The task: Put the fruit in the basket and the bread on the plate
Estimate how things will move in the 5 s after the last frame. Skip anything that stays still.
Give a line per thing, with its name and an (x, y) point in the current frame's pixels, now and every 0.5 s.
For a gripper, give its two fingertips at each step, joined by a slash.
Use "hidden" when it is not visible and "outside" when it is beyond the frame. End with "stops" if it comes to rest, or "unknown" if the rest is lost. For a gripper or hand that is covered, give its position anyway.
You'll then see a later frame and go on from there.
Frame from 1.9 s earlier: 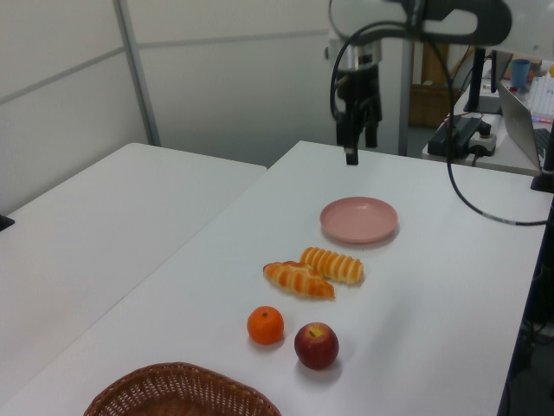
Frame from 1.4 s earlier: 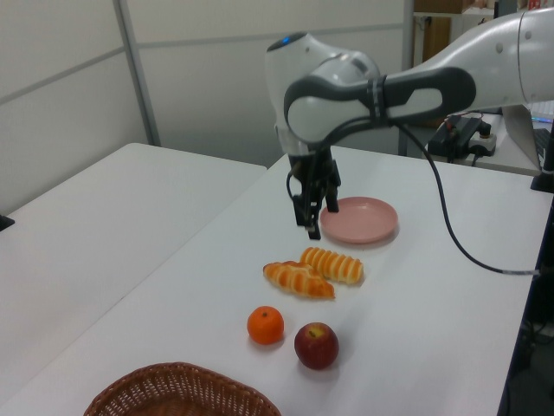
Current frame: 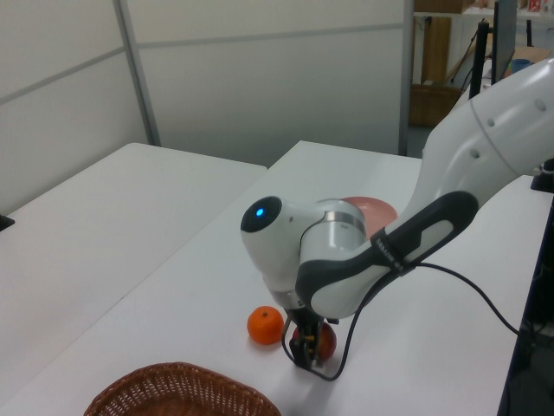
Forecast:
red apple: (314, 342) (295, 335) (298, 331) (300, 317) (284, 298) (262, 304) (242, 368) (188, 414) (183, 414) (193, 413) (193, 413)
gripper: (332, 324)/(317, 364) (331, 339)/(317, 379) (312, 309)/(293, 345) (314, 308)/(297, 343) (297, 289)/(277, 322) (272, 294)/(249, 334) (269, 338)/(245, 387) (277, 343)/(252, 394) (301, 254)/(270, 285) (334, 232)/(304, 253) (329, 243)/(302, 265)

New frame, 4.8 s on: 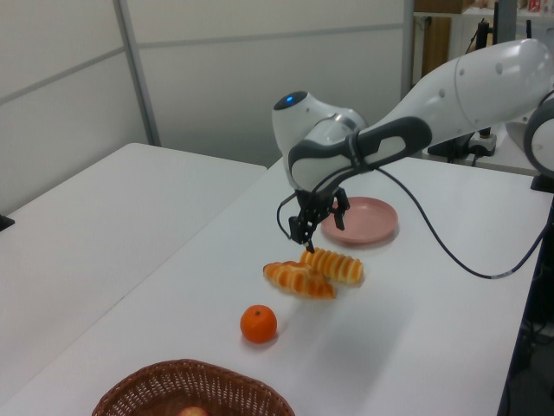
croissant: (299, 280) (297, 280) (296, 281) (291, 268) (328, 214) (362, 208) (372, 210) stops
gripper: (339, 229)/(312, 250) (314, 256)/(288, 279) (313, 270)/(288, 293) (297, 272)/(285, 282) (324, 205)/(318, 207) (371, 206)/(365, 207) (379, 198)/(365, 201) (386, 191)/(356, 198) (328, 208)/(298, 222) (295, 269)/(267, 293) (279, 300)/(251, 327)

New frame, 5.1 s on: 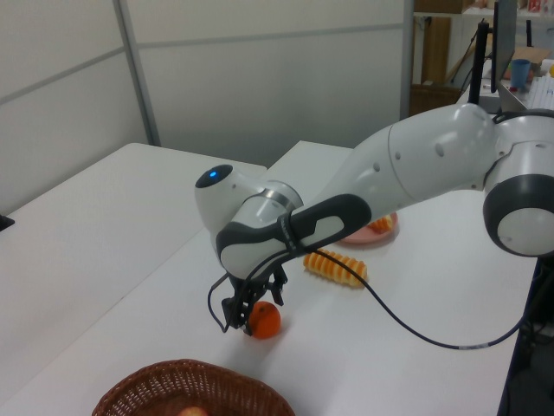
orange: (263, 320) (256, 325) (231, 323) hidden hidden hidden hidden hidden hidden hidden hidden
striped bread roll: (335, 267) (335, 267) (335, 267) (335, 267) (335, 267) (335, 267) (335, 267) (335, 267) (331, 255) (335, 219) (358, 197)
gripper: (278, 305)/(249, 332) (272, 321)/(248, 345) (247, 291)/(220, 317) (242, 383)/outside (244, 367)/(210, 412) (291, 270)/(262, 299) (332, 235)/(310, 260) (345, 250)/(323, 274) (344, 257)/(326, 277) (331, 207)/(319, 211) (359, 202)/(346, 206)

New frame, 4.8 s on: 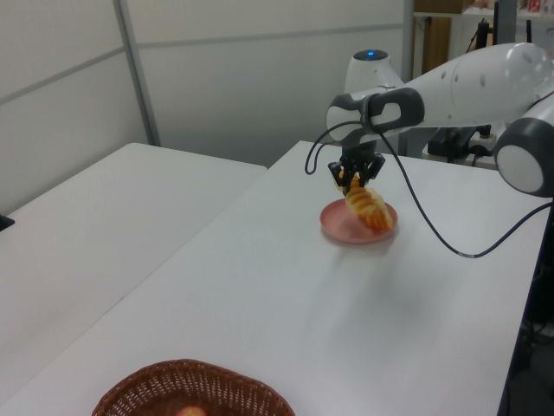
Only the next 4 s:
striped bread roll: (357, 192) (360, 205) (351, 220) stops
gripper: (358, 193)/(346, 196) (365, 204)/(348, 209) (374, 197)/(344, 208) (338, 219)/(311, 234) (315, 244)/(294, 271) (343, 189)/(321, 213) (348, 182)/(326, 206) stops

